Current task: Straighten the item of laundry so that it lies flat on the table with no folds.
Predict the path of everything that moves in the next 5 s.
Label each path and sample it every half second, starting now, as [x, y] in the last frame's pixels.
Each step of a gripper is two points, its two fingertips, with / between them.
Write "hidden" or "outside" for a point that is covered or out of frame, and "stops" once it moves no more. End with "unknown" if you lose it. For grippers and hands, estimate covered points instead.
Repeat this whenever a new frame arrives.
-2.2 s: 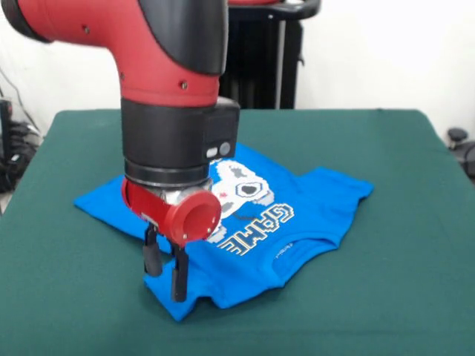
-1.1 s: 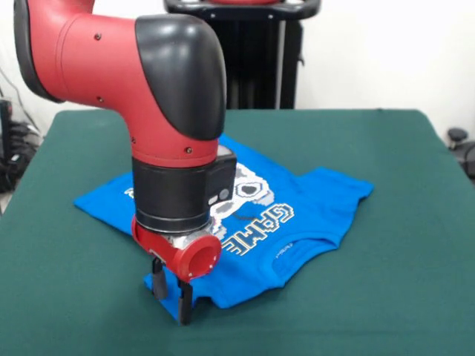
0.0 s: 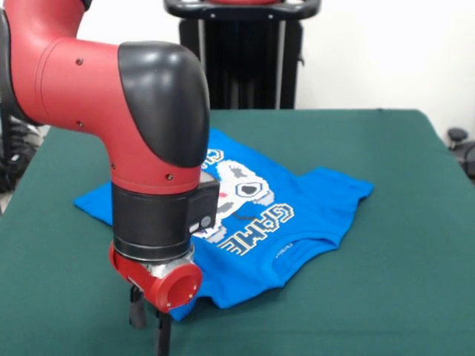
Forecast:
gripper: outside/[139, 336] [150, 316]/[130, 296] [149, 292]/[129, 274] [166, 301]/[147, 285] [189, 299]/[171, 284] [213, 298]/[193, 283] [231, 301]/[210, 287] [238, 315]/[218, 300] [242, 330]/[222, 314] [247, 339]/[226, 323] [245, 340]/[224, 324]

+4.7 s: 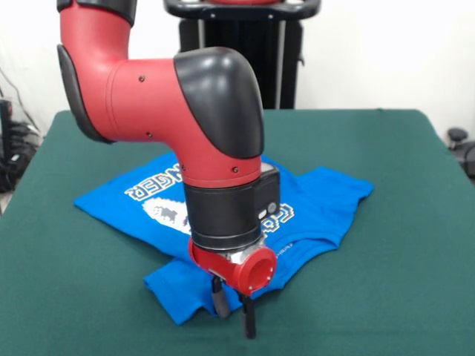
gripper: [246, 339]/[225, 323] [240, 346]/[219, 329] outside/[199, 344] outside/[195, 345] [221, 343]/[201, 326] [231, 287]/[209, 273] [221, 264]/[199, 251] [230, 273]/[209, 259] [233, 277]/[213, 262] [214, 281]/[196, 266] [205, 289]/[187, 273]

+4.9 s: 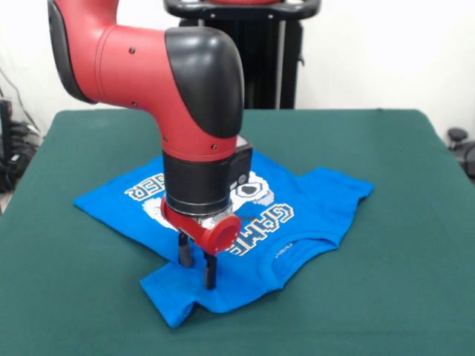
blue printed T-shirt: [222, 218] [222, 218] [220, 220] [219, 224] [217, 231] stops
gripper: [206, 288]/[188, 272] [199, 291]/[181, 275] [176, 303]/[158, 286] [172, 318]/[154, 300] [170, 331]/[151, 311] [168, 336]/[149, 316] [160, 316]/[144, 297] [153, 288]/[139, 270] [155, 287]/[141, 270] [158, 276]/[143, 260] [155, 252]/[140, 236]

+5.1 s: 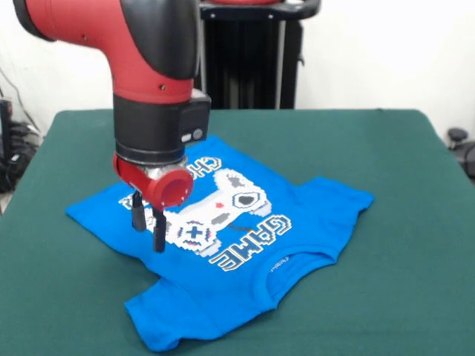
gripper: [155, 251]/[140, 236] [146, 238]/[131, 222] [144, 249]/[129, 234] [133, 253]/[120, 238] [129, 222]/[118, 209] [159, 210]/[146, 198] [170, 213]/[156, 201] [169, 220]/[156, 208] [180, 221]/[165, 210] [189, 221]/[174, 211] [189, 221]/[174, 211]

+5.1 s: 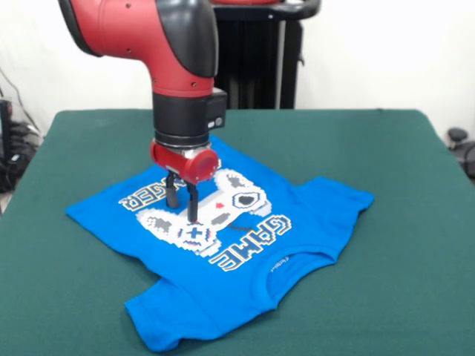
gripper: [189, 221]/[174, 211] [190, 220]/[174, 211] [191, 217]/[174, 210] [188, 215]/[172, 209] [187, 215]/[172, 209] [182, 210]/[167, 204] [182, 203]/[167, 198] [182, 200]/[167, 196] stops

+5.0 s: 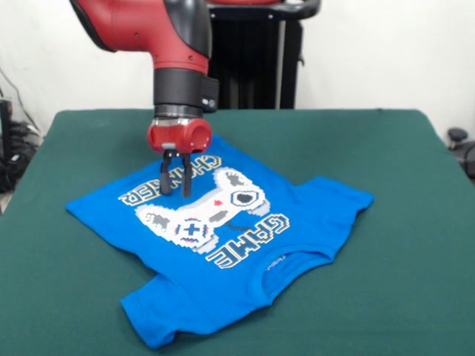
gripper: [182, 197]/[167, 196] [182, 196]/[167, 194] [193, 177]/[179, 174] [211, 153]/[197, 149] [215, 151]/[201, 147] [219, 145]/[205, 141] [236, 129]/[222, 125] [237, 118]/[223, 114] [225, 128]/[211, 122] [199, 162]/[186, 155] [175, 179]/[163, 170]

